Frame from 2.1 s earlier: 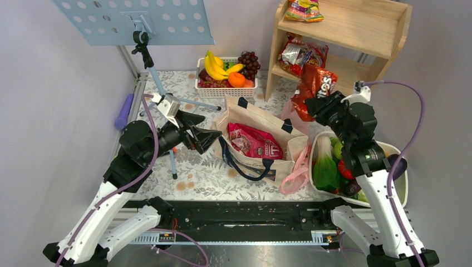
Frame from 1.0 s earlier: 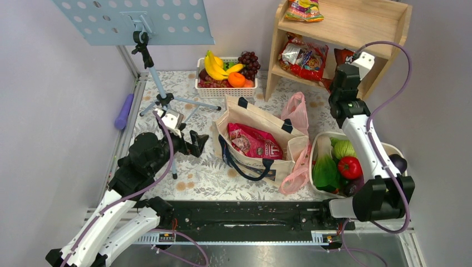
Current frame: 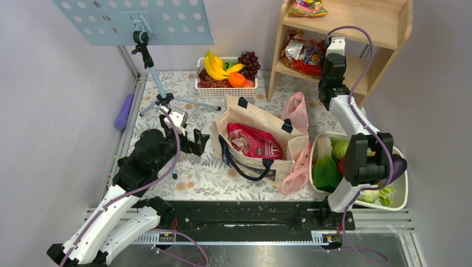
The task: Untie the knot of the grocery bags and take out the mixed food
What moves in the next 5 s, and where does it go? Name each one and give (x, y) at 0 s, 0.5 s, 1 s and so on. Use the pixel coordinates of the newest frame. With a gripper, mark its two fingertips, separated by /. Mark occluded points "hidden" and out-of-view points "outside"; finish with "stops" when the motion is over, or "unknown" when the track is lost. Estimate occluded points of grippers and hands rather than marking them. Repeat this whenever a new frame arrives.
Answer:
beige canvas tote bag: (260, 141) (260, 141) (260, 141) (260, 141) (260, 141) (260, 141) (253, 146) (251, 159) (251, 163) (254, 160) (251, 153)
pink plastic bag: (296, 144) (296, 144) (296, 144) (296, 144) (296, 144) (296, 144) (294, 141) (290, 138) (288, 136) stops
robot's left gripper: (187, 124)/(209, 134) (187, 126)/(209, 136) (187, 126)/(209, 136) (190, 127)/(211, 137) (207, 113)/(227, 122) (217, 113)/(235, 121) (217, 128)/(218, 128) (213, 151)/(214, 152) (215, 152)/(215, 153) (218, 152)/(219, 152) (212, 150)/(213, 150)
robot's right gripper: (333, 66)/(338, 66) (325, 73)/(344, 73) (326, 83)/(349, 84) (329, 87)/(354, 91) (299, 119)/(318, 121) (281, 132)/(301, 129) (251, 153)/(262, 146) (250, 192)/(267, 180) (241, 159)/(264, 152) (235, 153)/(255, 150) (239, 150)/(253, 150)

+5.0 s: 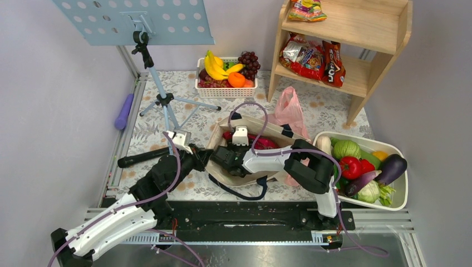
magenta chip bag: (252, 146) (252, 150) (246, 142) (271, 111) (308, 56) (334, 19) (352, 14) stops
beige canvas tote bag: (251, 153) (254, 154) (250, 152) (243, 147) stops
robot's left gripper: (212, 150)/(213, 150) (215, 150)/(216, 150) (212, 142)/(213, 142) (204, 131)/(205, 132) (202, 135)/(203, 136) stops
robot's right gripper: (240, 150)/(251, 150) (248, 154)/(248, 154) (246, 149)/(246, 149) (264, 131)/(264, 131) (301, 69)/(301, 69) (333, 21)/(333, 21) (338, 16)/(338, 16) (350, 5)/(350, 5) (335, 7)/(348, 2) (331, 7)/outside (335, 14)/(365, 16)

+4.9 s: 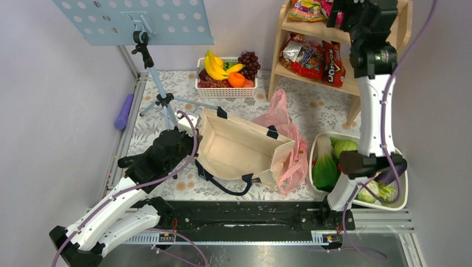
pink plastic bag: (285, 141) (284, 142) (284, 145) (284, 149) (285, 153) (283, 152) (281, 151) (305, 130) (302, 112) (248, 106) (217, 123)
robot's left gripper: (201, 135)/(202, 136) (190, 133)/(191, 134) (190, 132)/(191, 133) (190, 133)/(191, 133) (190, 133)/(191, 133) (191, 133)/(192, 133) (192, 133)/(193, 134) (191, 134)/(192, 134) (197, 135)/(198, 135) (202, 133)/(203, 134) (204, 133)/(205, 133)
robot's right gripper: (334, 8)/(365, 8) (314, 86)/(336, 94) (280, 96)/(302, 99) (278, 126)/(299, 127) (284, 150)/(304, 153) (281, 156)/(300, 159) (288, 156)/(288, 156) (316, 134)/(316, 134) (308, 115)/(308, 115) (246, 90)/(246, 90) (211, 116)/(211, 116)

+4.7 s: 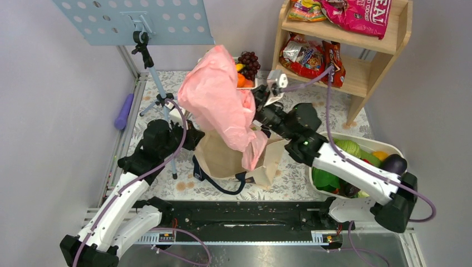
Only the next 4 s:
beige canvas tote bag: (238, 151) (235, 151) (234, 151) (234, 151) (237, 147) (259, 137) (266, 131) stops
pink plastic bag: (221, 104) (219, 134) (227, 148) (228, 151) (234, 148) (254, 140) (261, 134) stops
robot's left gripper: (204, 133)/(205, 133) (200, 131)/(201, 131) (195, 129)/(196, 129) (195, 132)/(196, 133) (197, 130)/(198, 131) (218, 120)/(219, 121) (230, 108)/(231, 108) (198, 93)/(220, 93) (144, 112)/(170, 109)
robot's right gripper: (220, 95)/(220, 95) (225, 141)/(225, 141) (254, 152)/(254, 152) (256, 156)/(256, 156) (255, 158)/(274, 149) (269, 141)/(290, 135) (274, 126)/(296, 124) (293, 108)/(318, 109) (314, 117)/(341, 116)

